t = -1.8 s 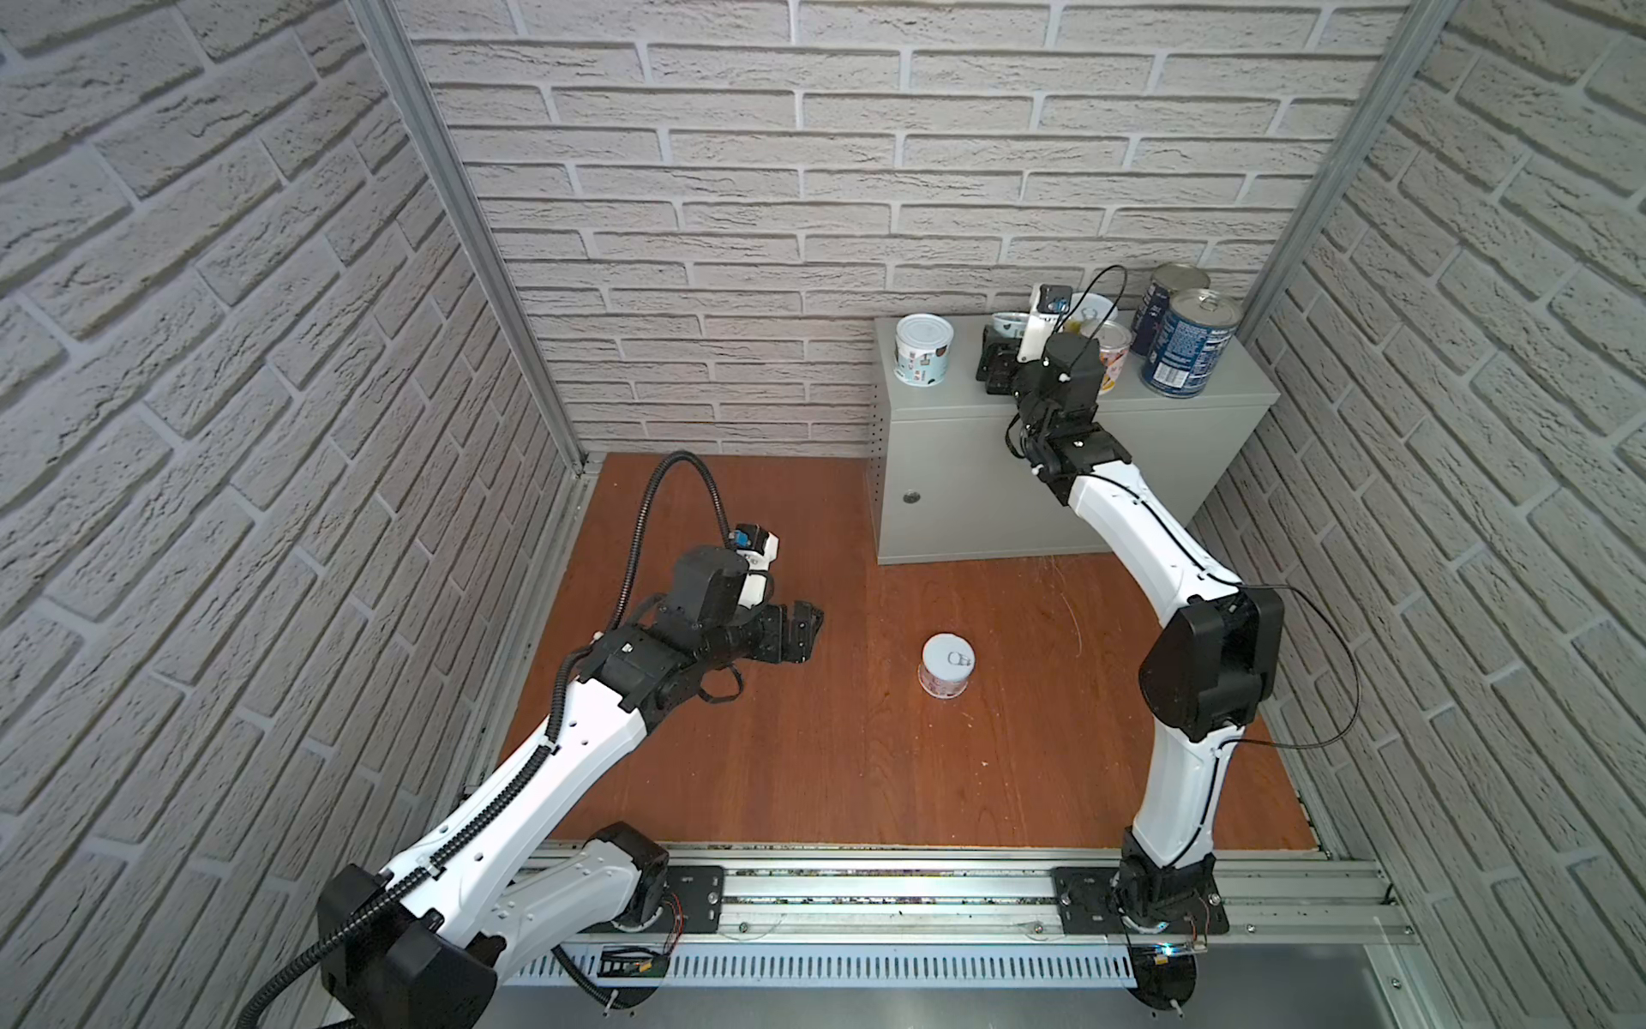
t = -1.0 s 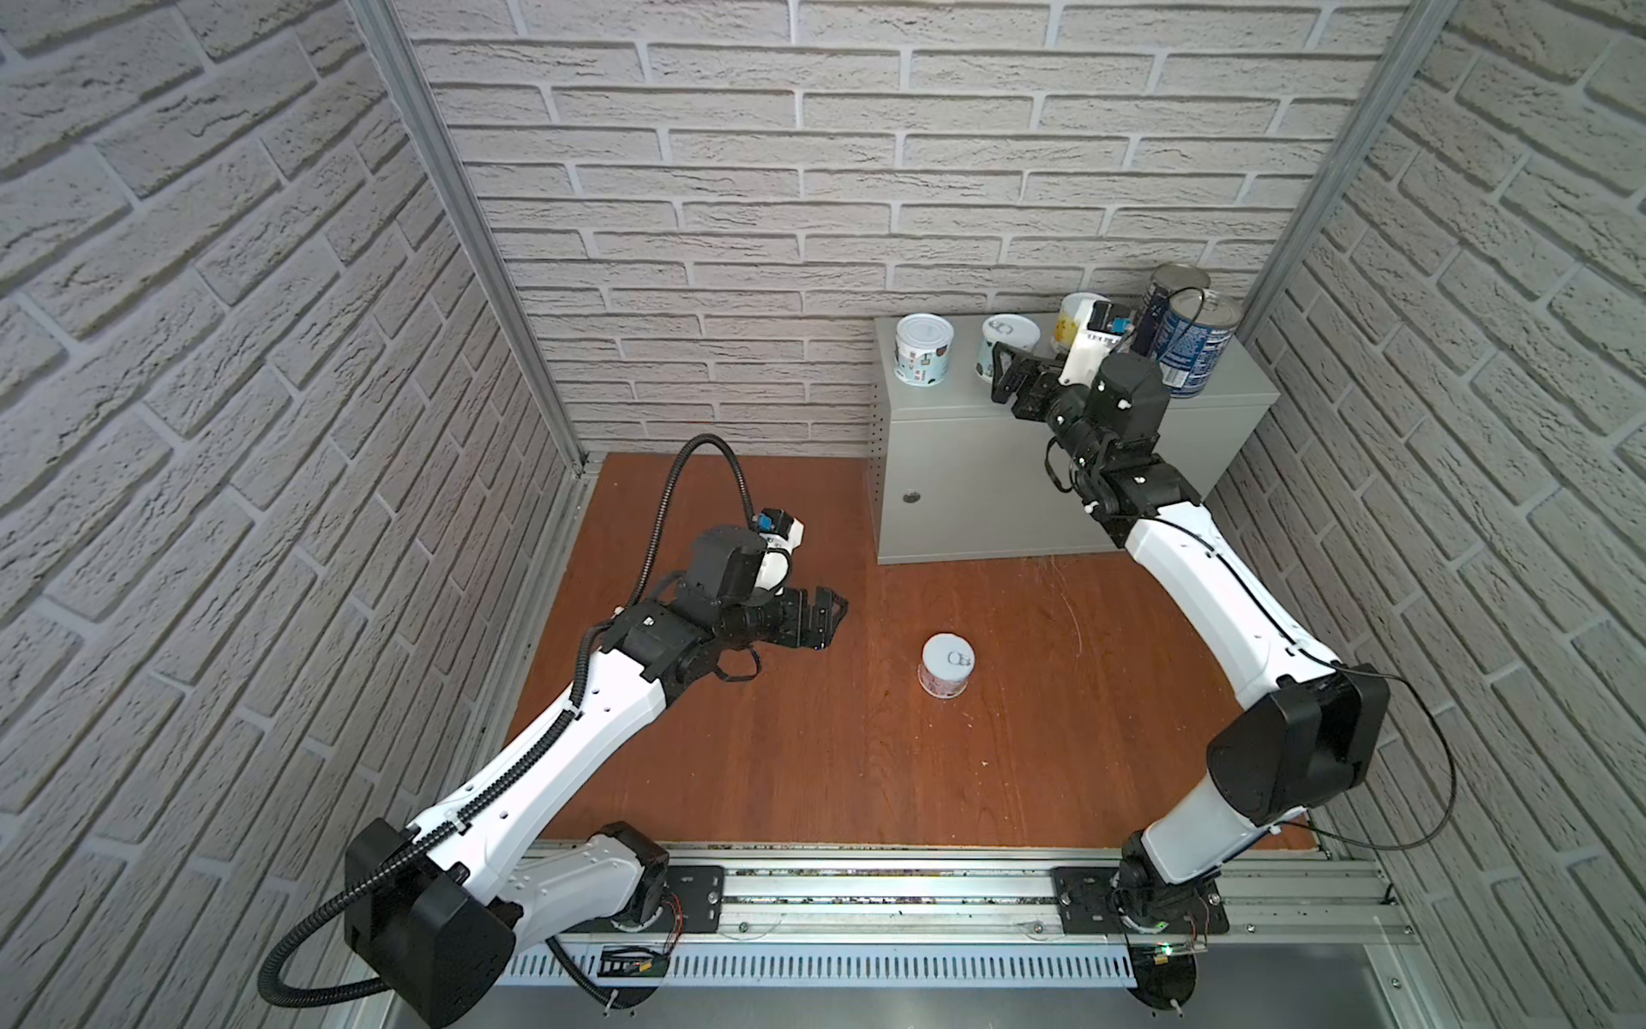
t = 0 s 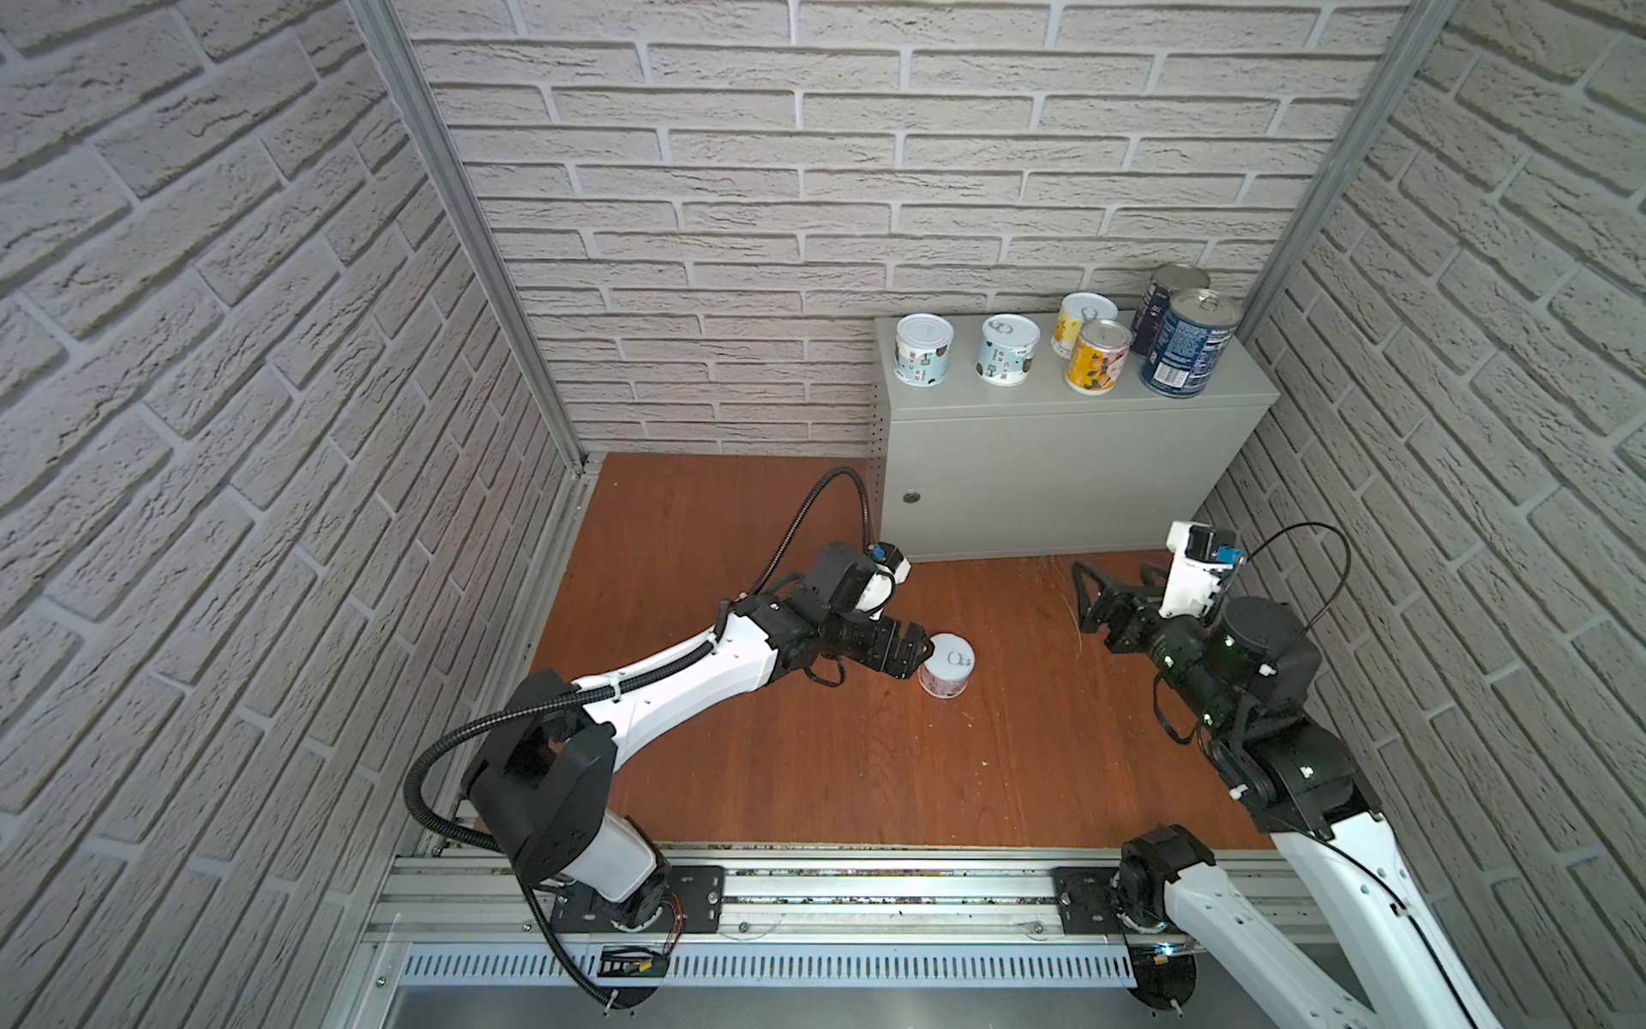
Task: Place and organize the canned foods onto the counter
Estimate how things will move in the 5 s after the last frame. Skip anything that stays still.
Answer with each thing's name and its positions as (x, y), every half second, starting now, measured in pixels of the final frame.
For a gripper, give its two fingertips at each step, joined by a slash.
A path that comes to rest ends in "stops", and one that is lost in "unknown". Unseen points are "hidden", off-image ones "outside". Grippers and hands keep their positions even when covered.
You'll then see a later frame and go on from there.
pink-labelled can: (946, 666) (946, 666) (946, 666) (946, 666) (946, 666) (946, 666) (931, 660) (892, 643) (864, 633) stops
left gripper: (934, 641)/(910, 679) (962, 643)/(936, 677) (966, 645)/(943, 679) (973, 653)/(948, 683) (977, 657)/(951, 686) (979, 659)/(954, 689) (961, 650)/(939, 681) (921, 630)/(903, 659) (890, 617)/(874, 646) (881, 612)/(865, 642) (879, 609)/(864, 640)
right gripper: (1075, 563)/(1103, 587) (1103, 648)/(1121, 674) (1086, 655)/(1104, 683) (1079, 651)/(1098, 680) (1080, 648)/(1098, 677) (1079, 648)/(1097, 676) (1058, 644)/(1077, 673) (1008, 633)/(1031, 671) (941, 643)/(972, 682) (894, 650)/(930, 692) (875, 658)/(916, 700)

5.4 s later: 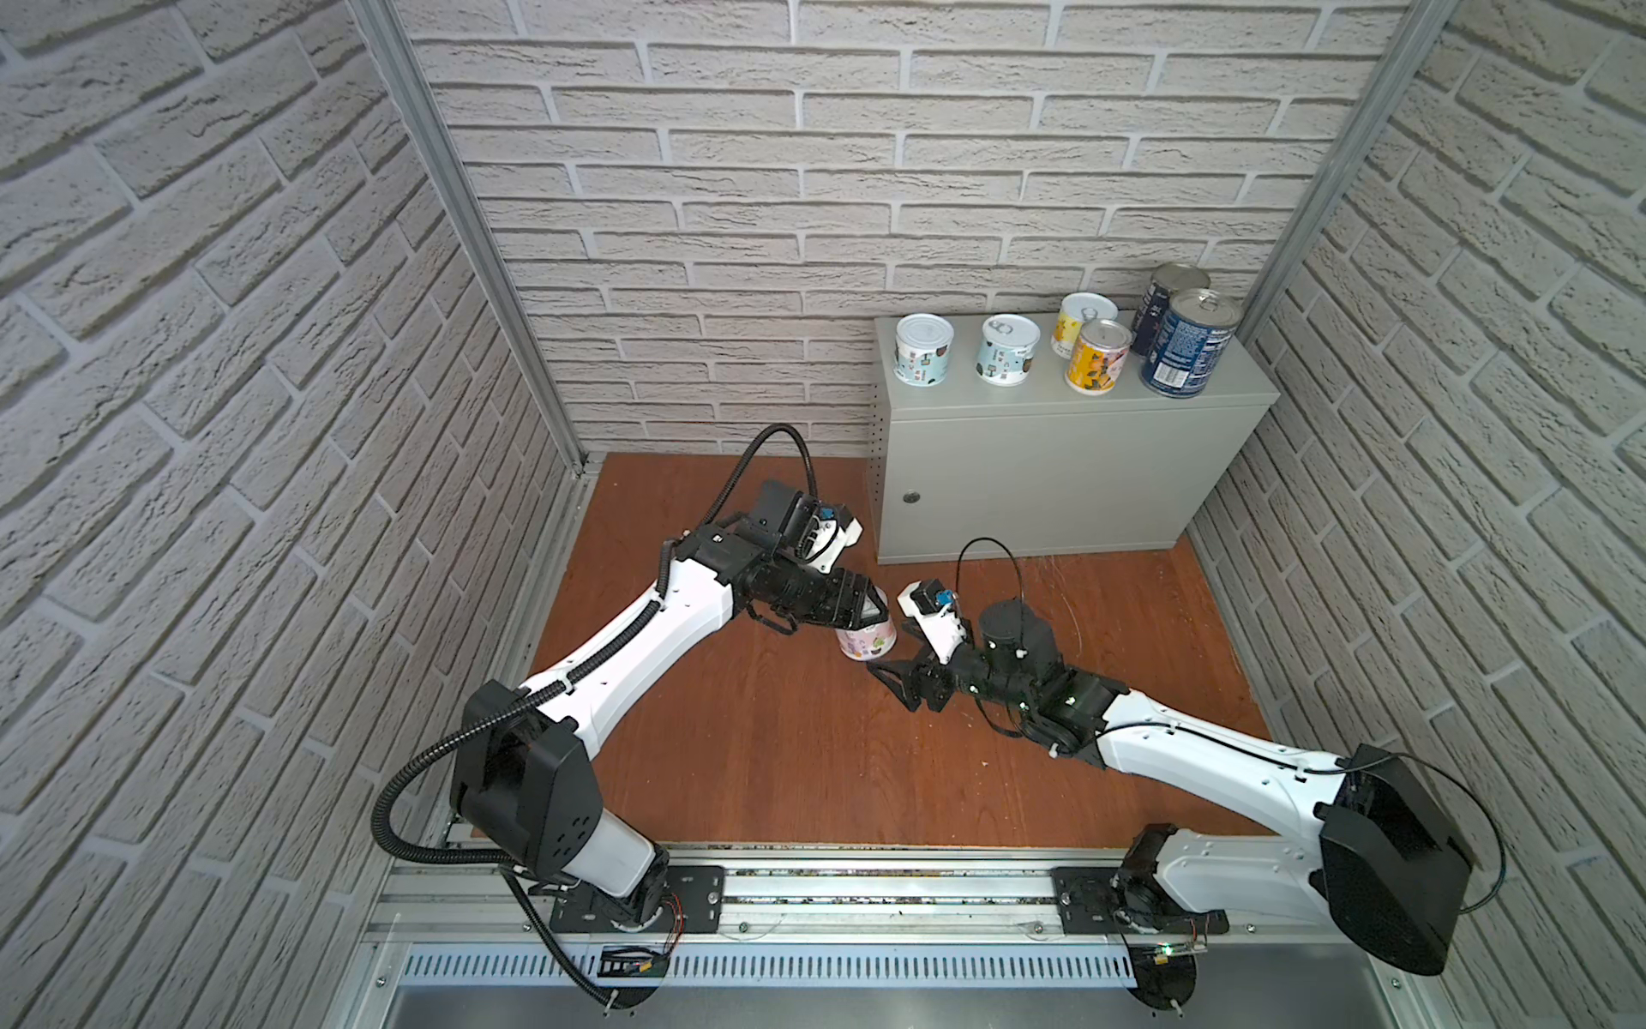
pink-labelled can: (864, 630) (872, 630) (877, 625) (874, 623) (874, 620) (874, 617) (882, 617) (900, 615) (939, 607) (970, 522) (991, 438)
left gripper: (887, 607)/(872, 635) (895, 610)/(877, 635) (898, 610)/(880, 635) (895, 607)/(874, 633) (892, 602)/(874, 633) (890, 597)/(874, 633) (890, 597)/(874, 633) (900, 602)/(882, 633) (877, 612)/(862, 630) (844, 625)/(828, 651) (830, 634)/(815, 661)
right gripper: (867, 666)/(908, 702) (859, 656)/(903, 674) (851, 643)/(903, 641) (849, 638)/(900, 625) (849, 637)/(900, 620) (849, 635)/(900, 615) (856, 630)/(908, 612) (874, 625)/(926, 612) (913, 612)/(964, 610) (941, 527)/(998, 525) (963, 440)/(1020, 441)

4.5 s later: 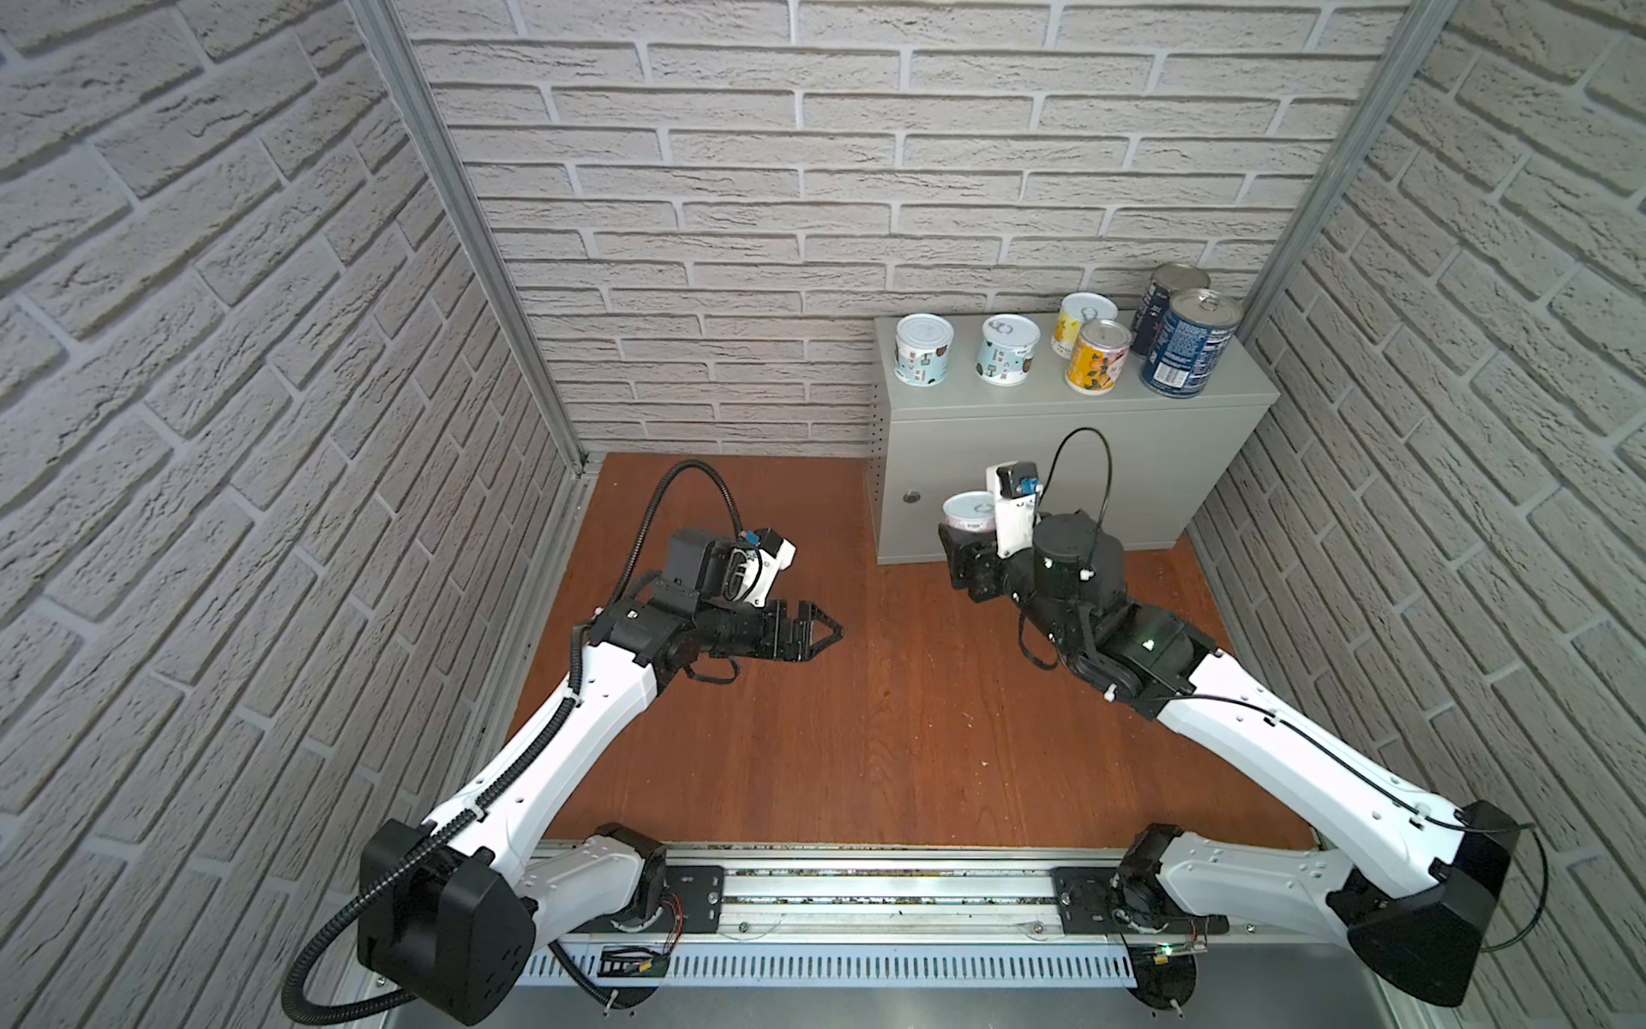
pink-labelled can: (970, 522) (991, 438) (1005, 390) (1006, 378) stops
left gripper: (844, 625)/(828, 651) (830, 634)/(815, 661) (821, 638)/(806, 666) (819, 638)/(803, 665) (815, 637)/(800, 664) (811, 635)/(797, 662) (815, 620)/(799, 650) (808, 589)/(795, 630) (728, 566)/(738, 605) (679, 576)/(692, 612) (672, 587)/(684, 623)
right gripper: (941, 527)/(998, 525) (963, 440)/(1020, 441) (978, 390)/(1033, 393) (978, 376)/(1034, 379) (972, 368)/(1028, 370) (967, 363)/(1025, 369) (967, 379)/(1028, 389) (1003, 417)/(1057, 432) (1057, 561)/(1093, 581) (1090, 638)/(1127, 648) (1090, 618)/(1127, 631)

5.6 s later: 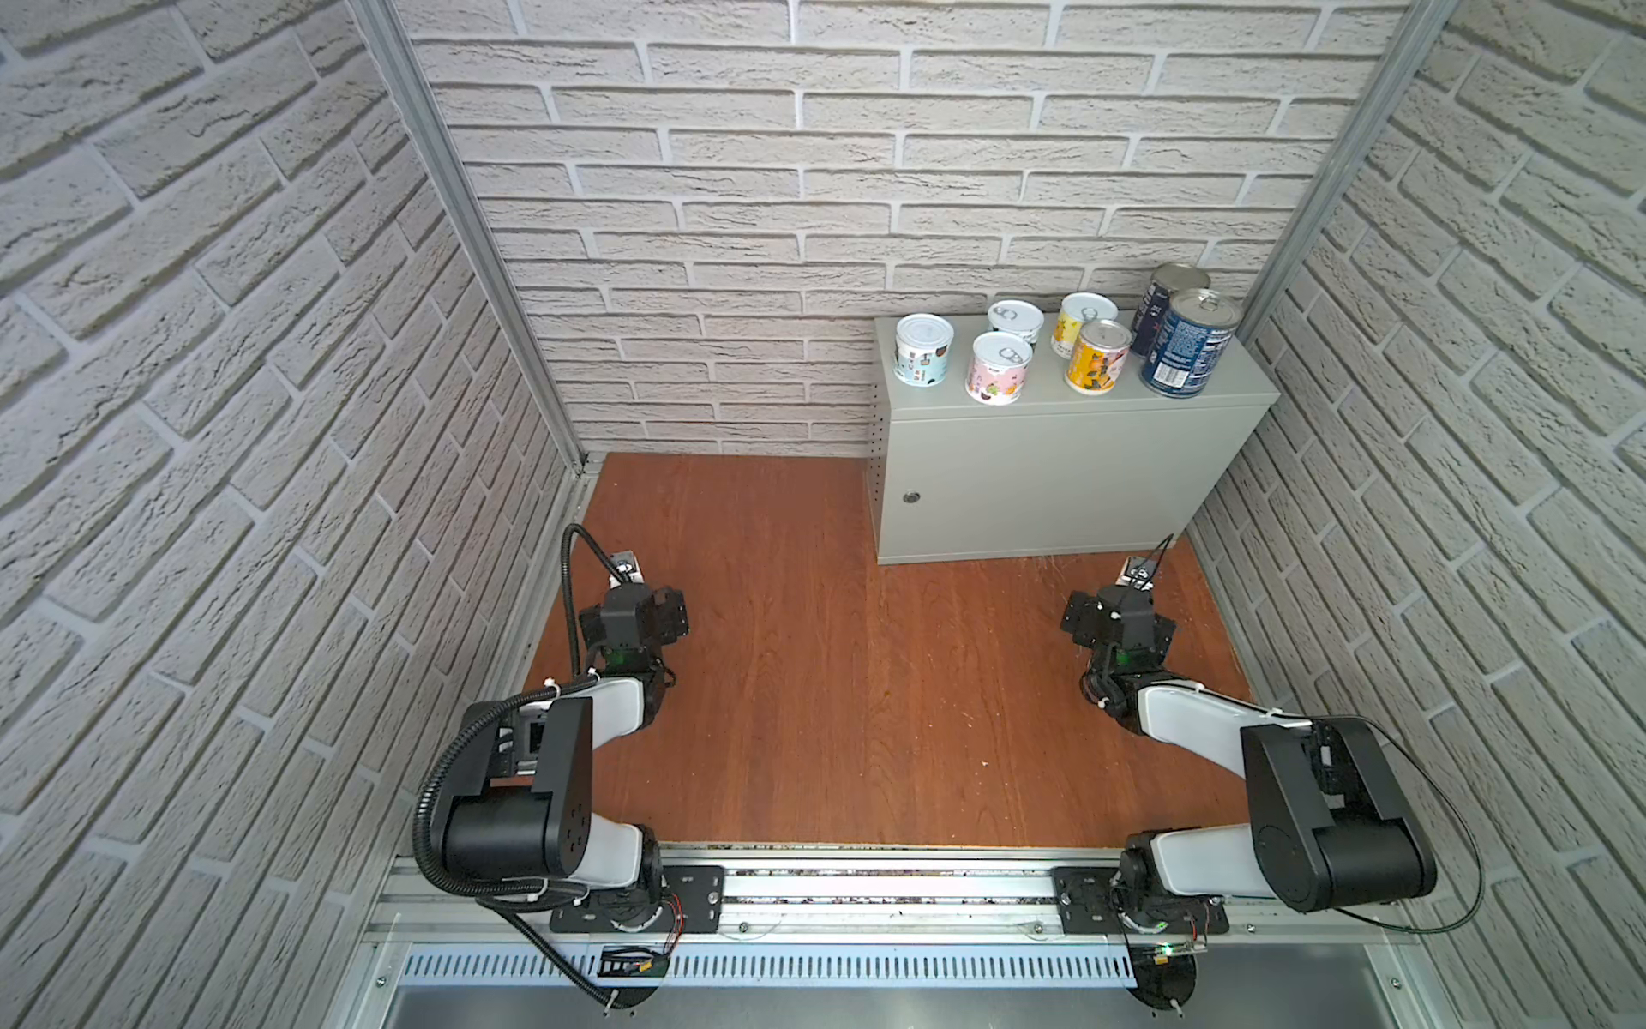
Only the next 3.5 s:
right gripper: (1070, 594)/(1103, 605) (1056, 596)/(1079, 615) (1037, 600)/(1053, 628) (1015, 607)/(1025, 642) stops

